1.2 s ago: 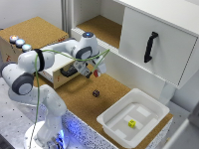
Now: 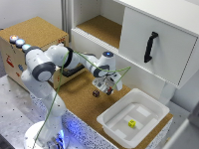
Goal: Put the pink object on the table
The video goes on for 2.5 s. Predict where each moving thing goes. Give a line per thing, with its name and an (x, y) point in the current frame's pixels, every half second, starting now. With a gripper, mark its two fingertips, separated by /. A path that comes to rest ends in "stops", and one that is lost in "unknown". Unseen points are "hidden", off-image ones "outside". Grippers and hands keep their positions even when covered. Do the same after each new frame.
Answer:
pinkish-red cube: (110, 90) (112, 94) (113, 97) stops
gripper: (113, 89)/(110, 86) (115, 92)/(112, 90) (117, 94)/(112, 90) (118, 90)/(111, 84) (117, 88)/(109, 82) (117, 88)/(110, 82)

